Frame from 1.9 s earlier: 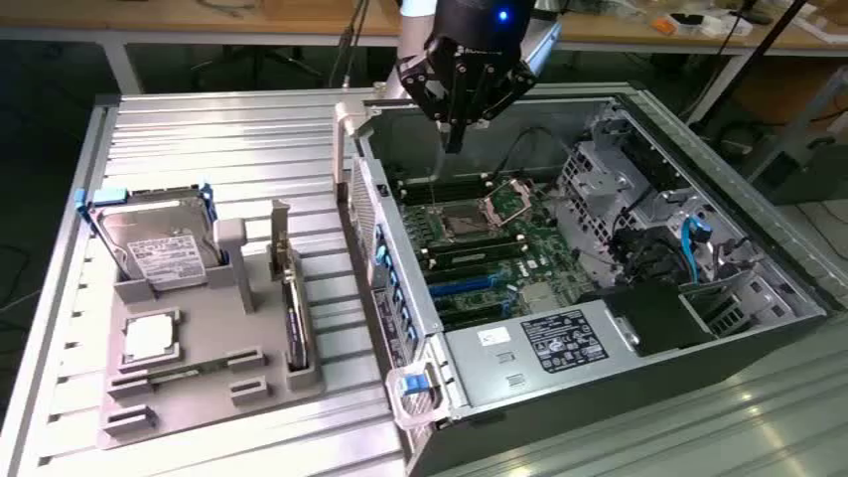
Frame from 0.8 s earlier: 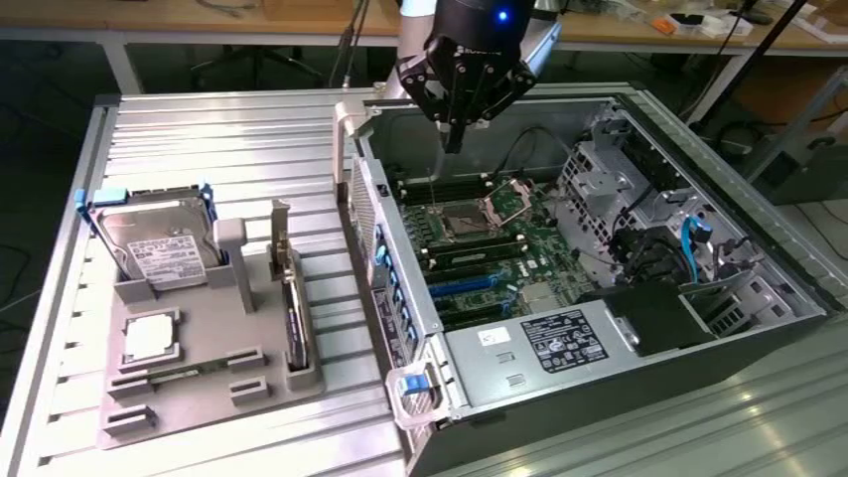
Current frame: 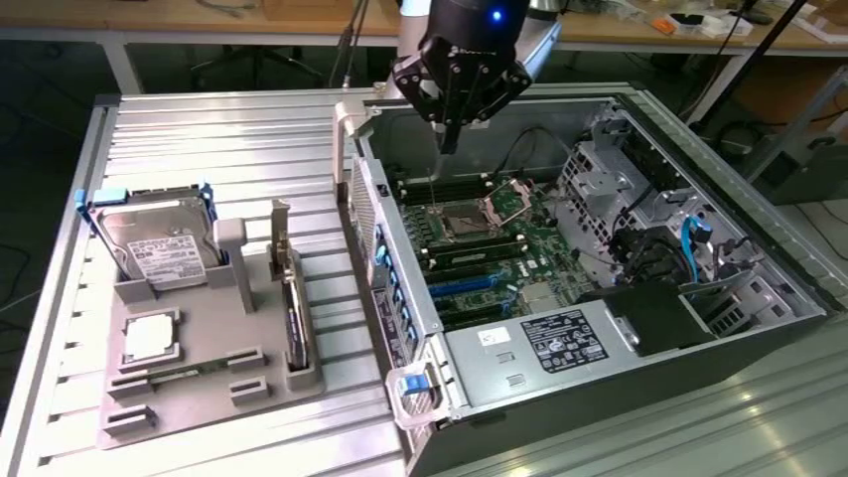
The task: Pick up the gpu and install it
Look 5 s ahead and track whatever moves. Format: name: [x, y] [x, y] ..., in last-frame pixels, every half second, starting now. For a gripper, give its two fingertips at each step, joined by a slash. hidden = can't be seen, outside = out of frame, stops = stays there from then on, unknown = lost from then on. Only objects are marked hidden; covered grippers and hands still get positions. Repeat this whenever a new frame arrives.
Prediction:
gripper: [445, 146]/[444, 146] [431, 150]/[430, 150] [419, 152]/[418, 152] [403, 157]/[403, 157] [390, 161]/[390, 161] [374, 165]/[373, 165] [362, 169]/[362, 169] [351, 172]/[350, 172] [338, 176]/[338, 176] [326, 179]/[325, 179] [313, 183]/[313, 183]

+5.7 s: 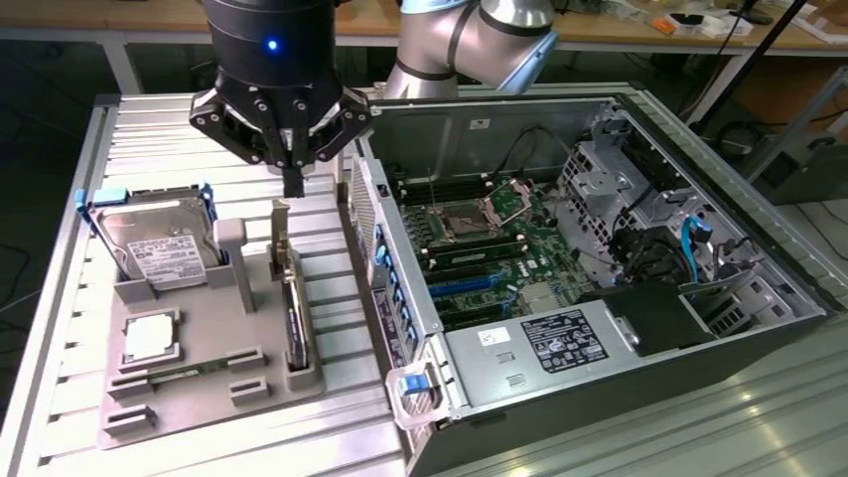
gripper: [296, 188]/[295, 188] [296, 188]/[295, 188] [296, 188]/[295, 188] [296, 188]/[295, 188] [309, 187]/[282, 189] [324, 184]/[265, 187] [324, 184]/[265, 187] [324, 186]/[265, 189] [324, 191]/[266, 194] [324, 197]/[267, 201] [322, 203]/[266, 206]

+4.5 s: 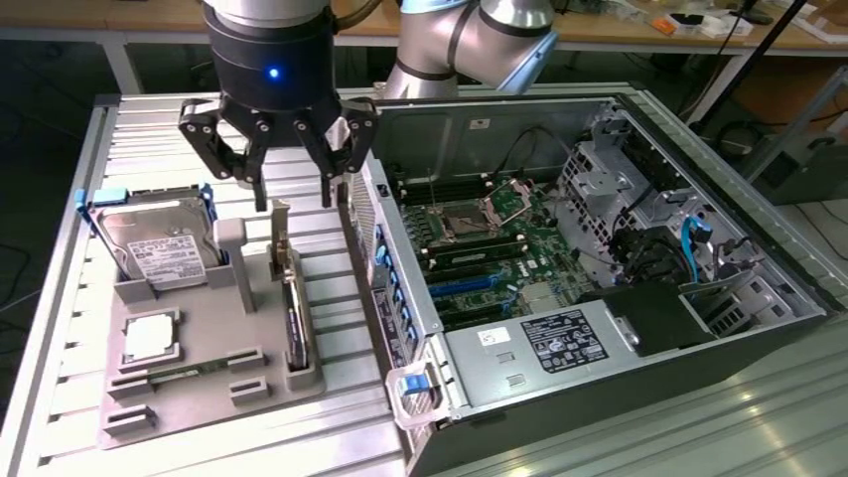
gripper: [324, 197]/[267, 201] [322, 203]/[266, 206] [322, 205]/[265, 208] [322, 205]/[265, 208] [321, 206]/[265, 210] [320, 209]/[264, 213] [316, 212]/[261, 216] [313, 219]/[258, 223] [313, 225]/[259, 229] [314, 230]/[260, 235] [314, 238]/[261, 244]

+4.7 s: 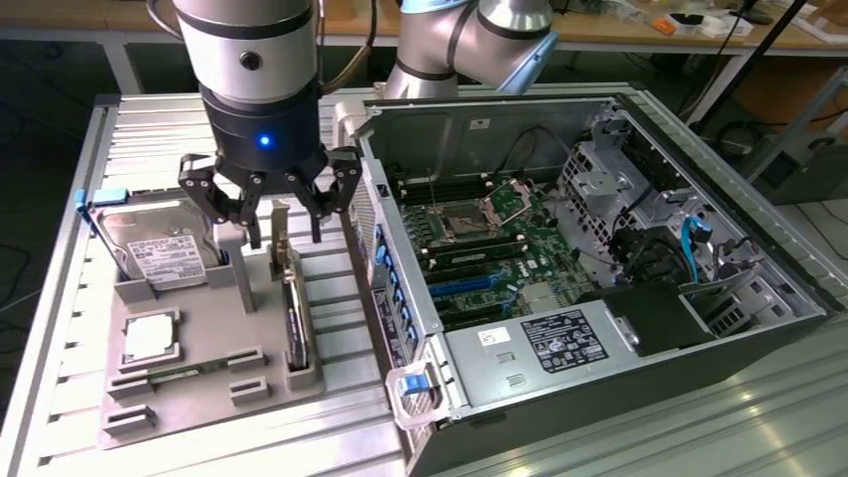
gripper: [314, 234]/[261, 239] [315, 241]/[262, 247] [315, 250]/[263, 257] [316, 260]/[264, 267] [317, 268]/[265, 276] [317, 275]/[266, 283] [318, 282]/[267, 291] [318, 288]/[268, 297] [318, 295]/[270, 306] [319, 301]/[270, 311] [319, 303]/[271, 314]

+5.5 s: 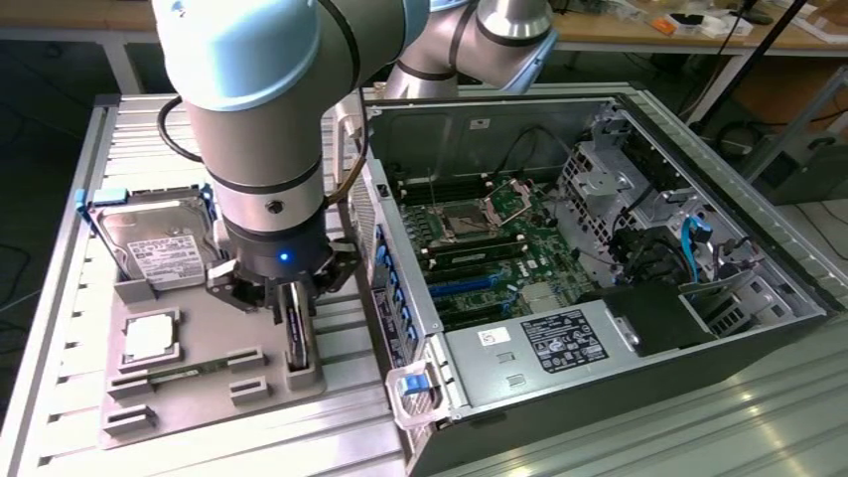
gripper: [312, 306]/[278, 314] [304, 308]/[287, 312] [303, 308]/[287, 312] [303, 308]/[287, 312] [304, 308]/[287, 312] [304, 308]/[287, 312] [303, 306]/[287, 310] [303, 300]/[286, 304] [302, 291]/[285, 295] stops

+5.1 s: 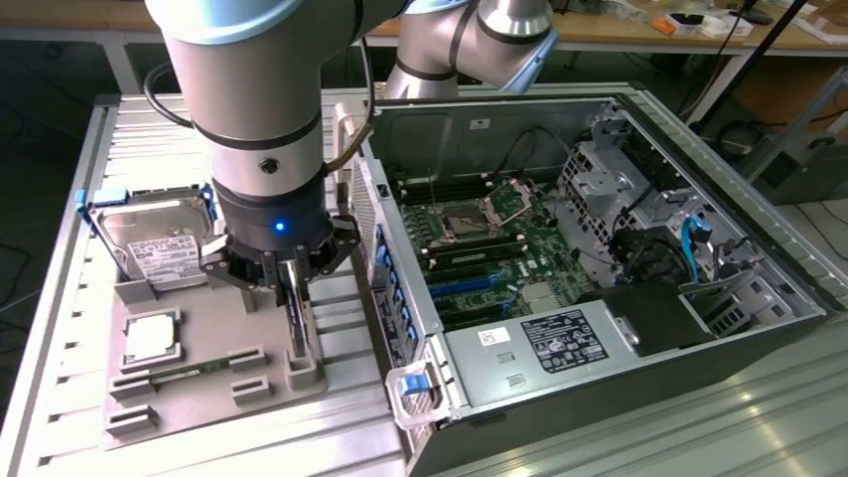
graphics card with metal bracket: [292, 288] [290, 279] [288, 271] [287, 262] [285, 254] [285, 250] [285, 249] [285, 248] [284, 242] [282, 236] [281, 229]
gripper: [302, 291]/[285, 295] [301, 285]/[283, 289] [300, 275]/[282, 279] [299, 267]/[280, 270] [298, 258]/[279, 261] [297, 252]/[278, 255] [297, 251]/[278, 255] [297, 251]/[278, 255] [297, 251]/[278, 255] [297, 245]/[277, 248] [296, 235]/[275, 239]

